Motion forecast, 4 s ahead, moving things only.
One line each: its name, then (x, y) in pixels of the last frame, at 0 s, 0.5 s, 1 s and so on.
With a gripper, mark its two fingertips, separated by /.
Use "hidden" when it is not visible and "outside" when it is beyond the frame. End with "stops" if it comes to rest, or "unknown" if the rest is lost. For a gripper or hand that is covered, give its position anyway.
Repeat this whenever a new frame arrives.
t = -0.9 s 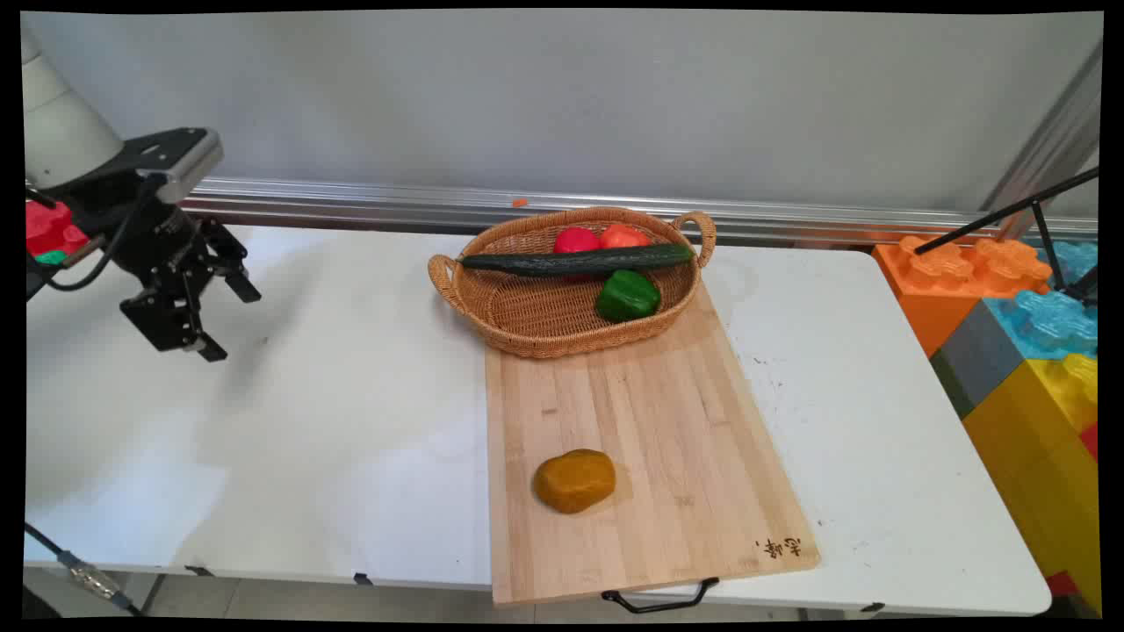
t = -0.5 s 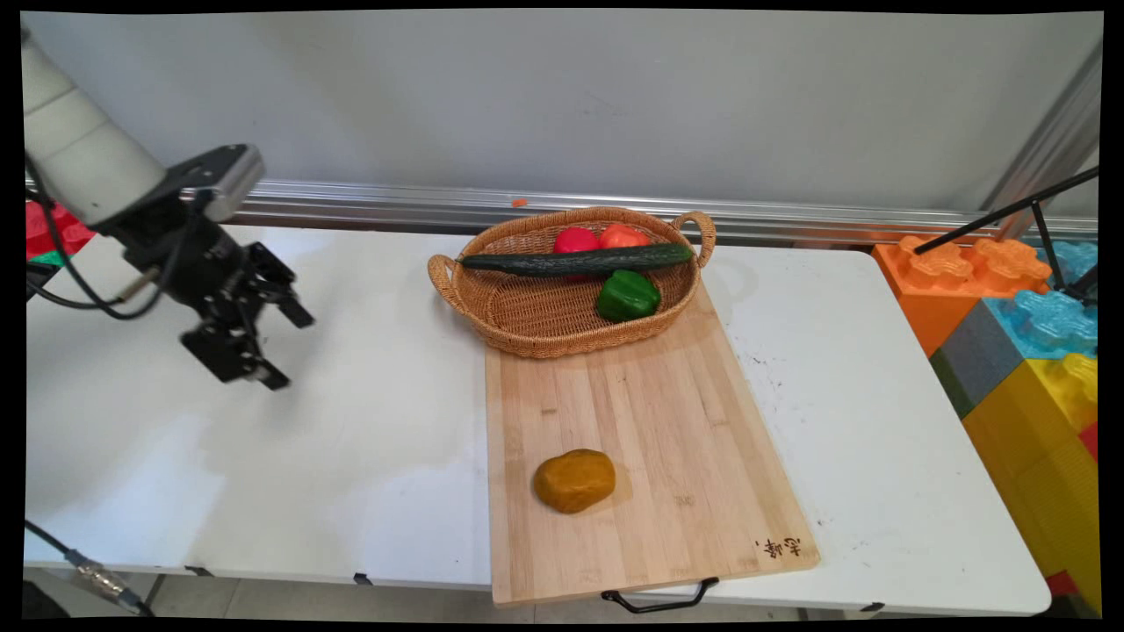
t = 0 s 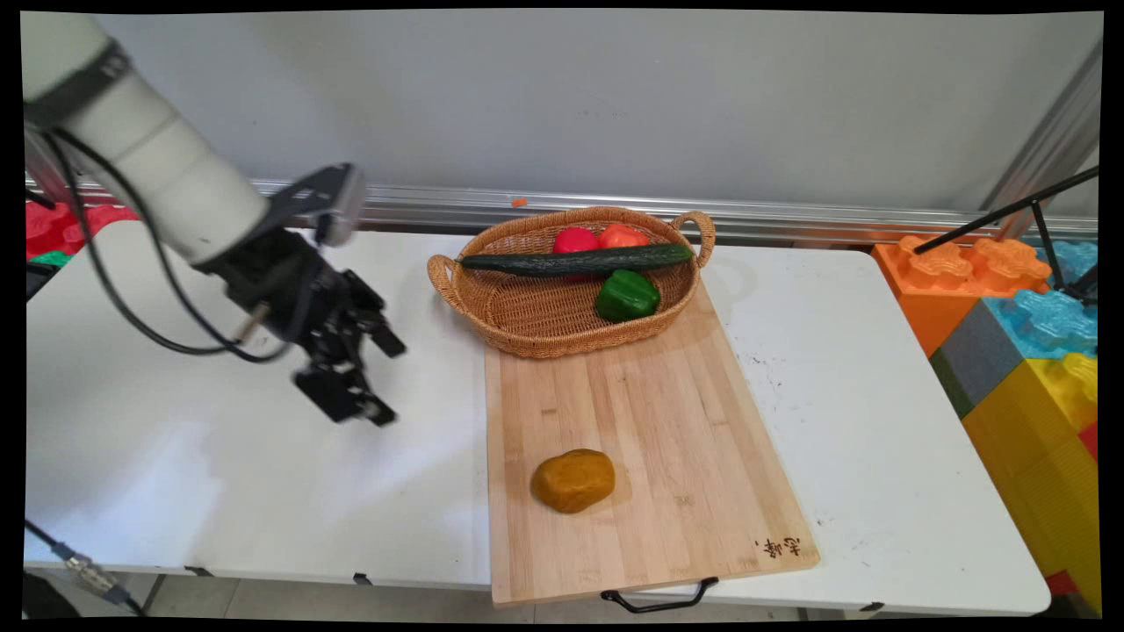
yellow-brown potato: (574, 481) (574, 481) (574, 481) (574, 481) (574, 481) (581, 471) (601, 406) (575, 306) (532, 265)
black robot gripper: (390, 418)/(400, 349) (500, 466)/(492, 392) (540, 488)/(527, 415) (575, 508)/(556, 437) (592, 511)/(574, 448) (598, 496)/(581, 449) (618, 430)/(601, 383) (589, 329)/(577, 285) (551, 283)/(541, 246)

